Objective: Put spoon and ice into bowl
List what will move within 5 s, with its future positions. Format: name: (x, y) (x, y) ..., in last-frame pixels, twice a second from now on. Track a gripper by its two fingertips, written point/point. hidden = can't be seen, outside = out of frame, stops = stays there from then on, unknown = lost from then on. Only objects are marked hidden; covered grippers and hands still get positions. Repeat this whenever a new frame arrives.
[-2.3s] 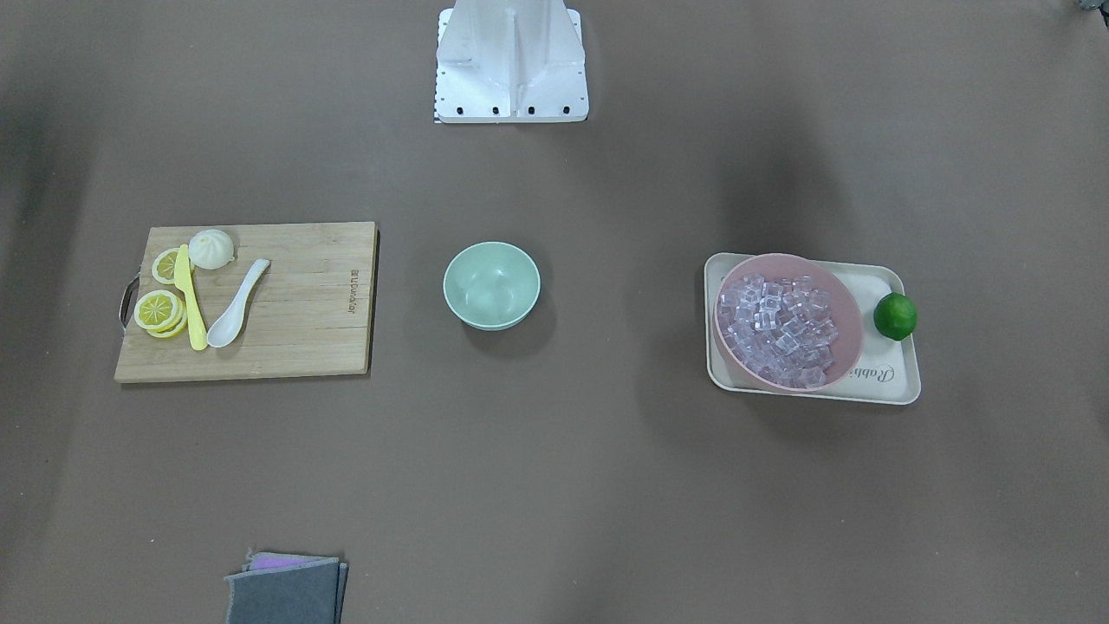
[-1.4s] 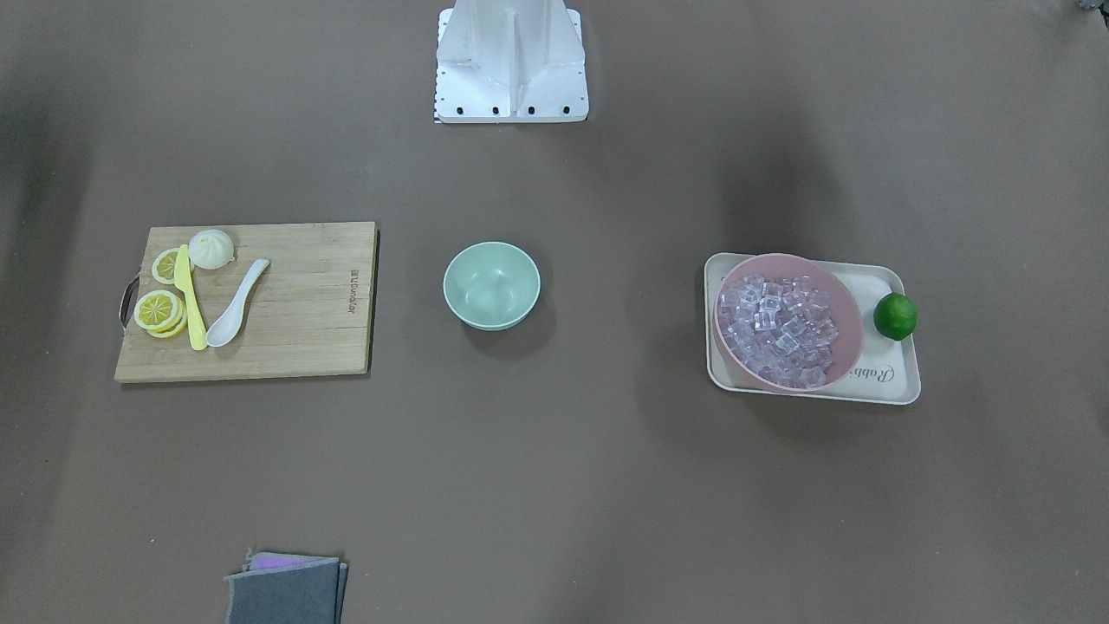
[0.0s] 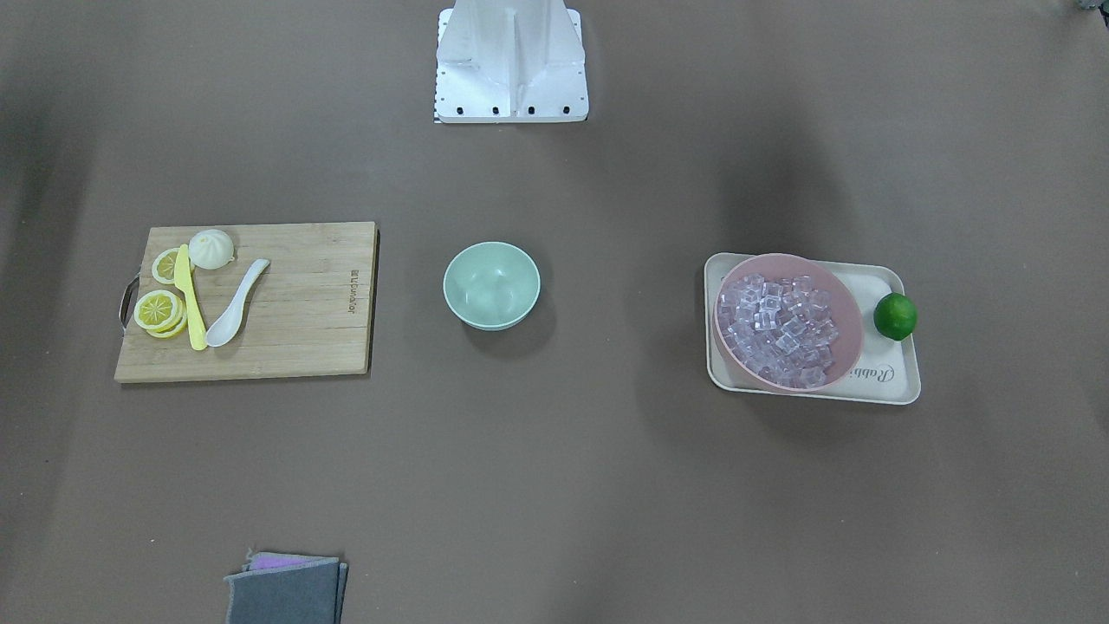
robot's left gripper: outside outside outside outside (1076, 281)/(1002, 261) (953, 295)/(886, 276) (838, 299)/(776, 282) (802, 305)/(758, 293) (782, 311)/(747, 302) (785, 311)/(750, 301) (792, 311)/(756, 301)

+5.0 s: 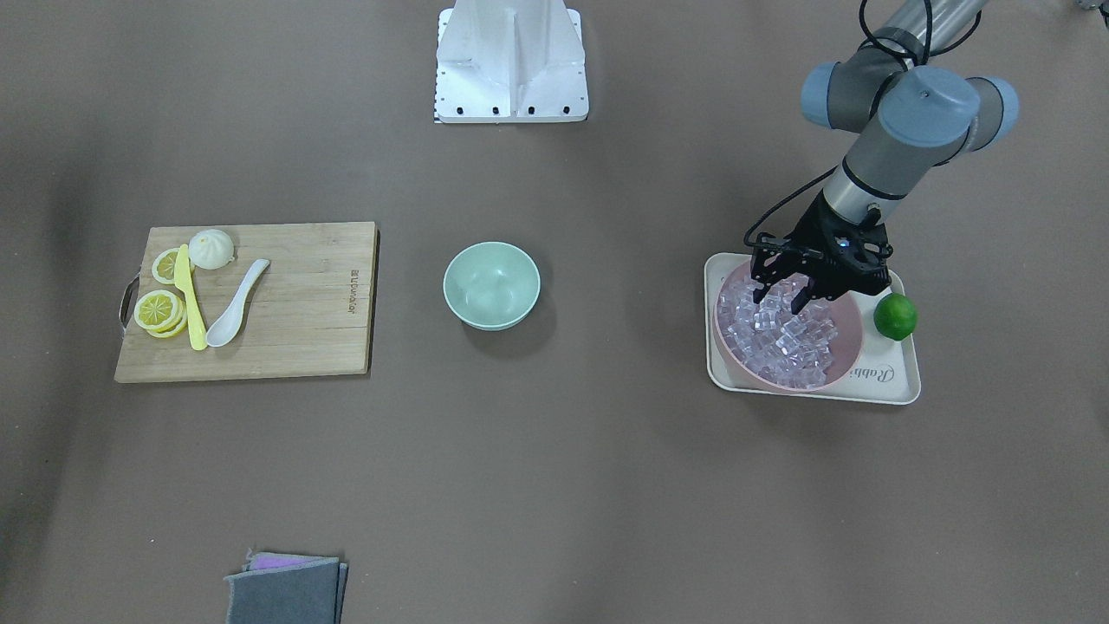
clear ice cube: (783, 300) (783, 300) (783, 300) (781, 300) (781, 301) (785, 302) (793, 303) (801, 305) (752, 298) (661, 285) (570, 272)
robot's left gripper: (792, 311)/(756, 301) (791, 309)/(766, 302) (791, 309)/(765, 301) (788, 310)/(762, 303) (788, 312)/(764, 305) (787, 310)/(770, 306) (785, 304)/(769, 299) (818, 304)/(801, 300) (766, 311)/(750, 309) (648, 299)/(633, 297) (581, 276)/(565, 274)
robot's right gripper: outside outside outside outside outside outside outside outside (121, 259)/(48, 264) (218, 269)/(149, 268) (247, 285)/(183, 281)

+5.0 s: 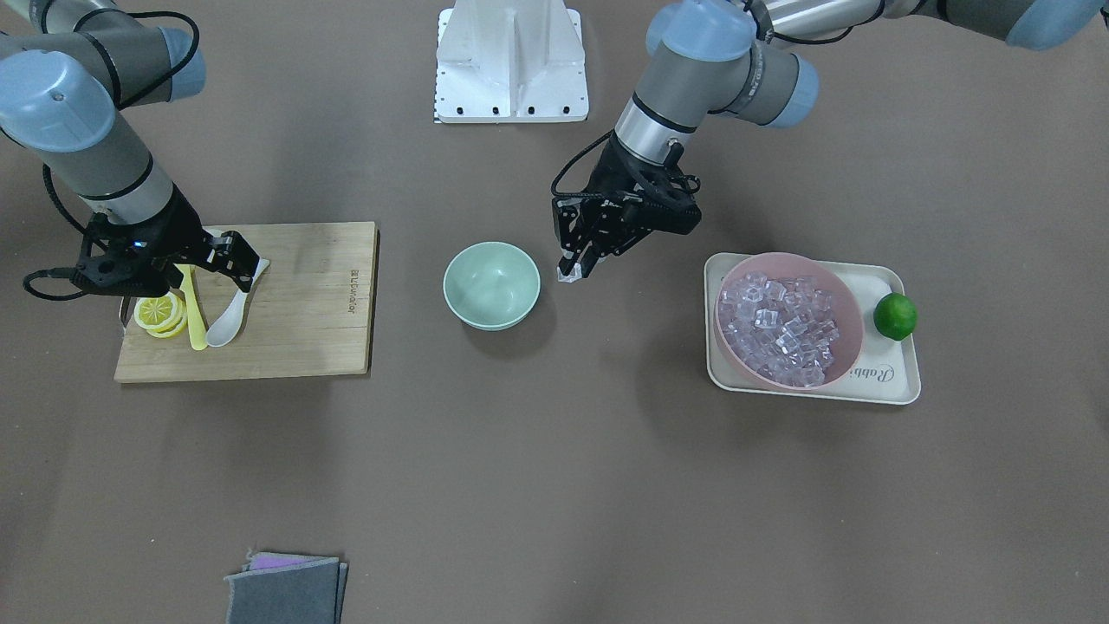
white ceramic spoon: (236, 307) (236, 307) (236, 307) (236, 307) (236, 307) (240, 307) (242, 299) (256, 294) (274, 289) (342, 274) (410, 258)
clear ice cube: (570, 272) (561, 267) (554, 263) (553, 262) (551, 262) (546, 260) (532, 257) (519, 274) (508, 298) stops
robot's left gripper: (581, 276)/(565, 274) (566, 268)/(551, 266) (564, 267)/(549, 265) (562, 266)/(546, 264) (560, 266)/(545, 264) (556, 264)/(540, 261) (543, 261)/(528, 258) (515, 273)/(500, 271) (516, 285)/(496, 282) (559, 263)/(498, 253) (664, 280)/(592, 268)
robot's right gripper: (247, 285)/(183, 281) (266, 291)/(210, 286) (270, 302)/(217, 298) (264, 302)/(219, 299) (260, 302)/(225, 299) (255, 299)/(241, 298) (258, 287)/(245, 287) (263, 285)/(249, 285) (289, 277)/(276, 278) (345, 262)/(331, 263) (420, 245)/(406, 246)

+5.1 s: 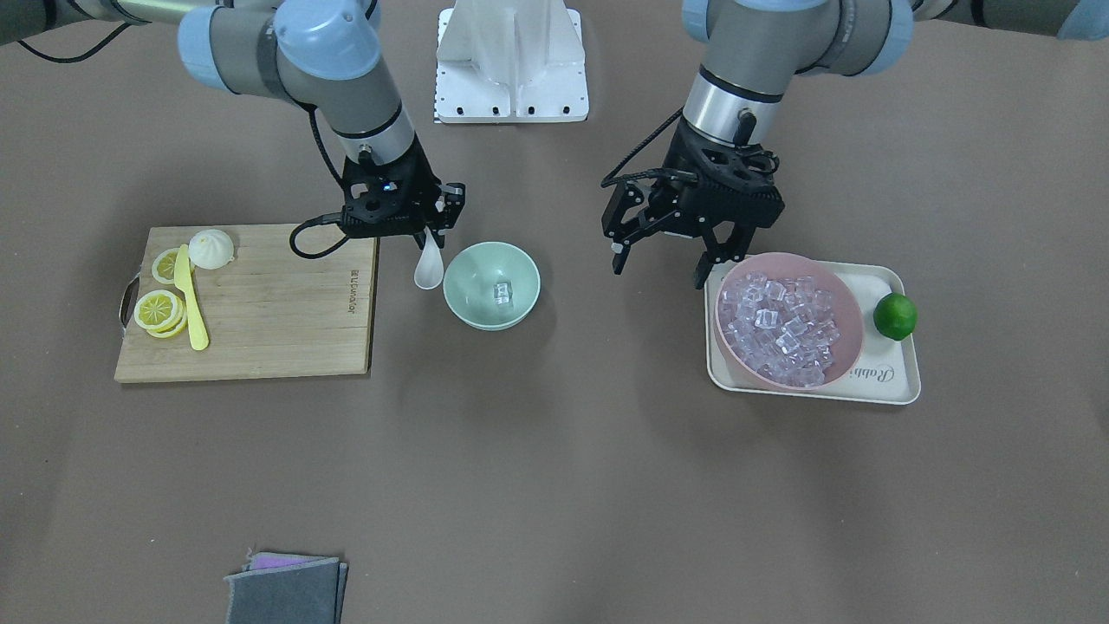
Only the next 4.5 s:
white ceramic spoon: (430, 253) (451, 263) (473, 273) (485, 277) stops
robot's left gripper: (692, 287)/(619, 273) (728, 288)/(654, 274) (740, 289)/(667, 277) (770, 299)/(694, 286) (897, 307)/(816, 290) outside/(1032, 257) outside outside outside outside
robot's right gripper: (440, 245)/(426, 246) (491, 245)/(478, 247) (503, 250)/(485, 251) (493, 253)/(431, 260) (289, 292)/(215, 313) (1, 285)/outside outside outside outside outside

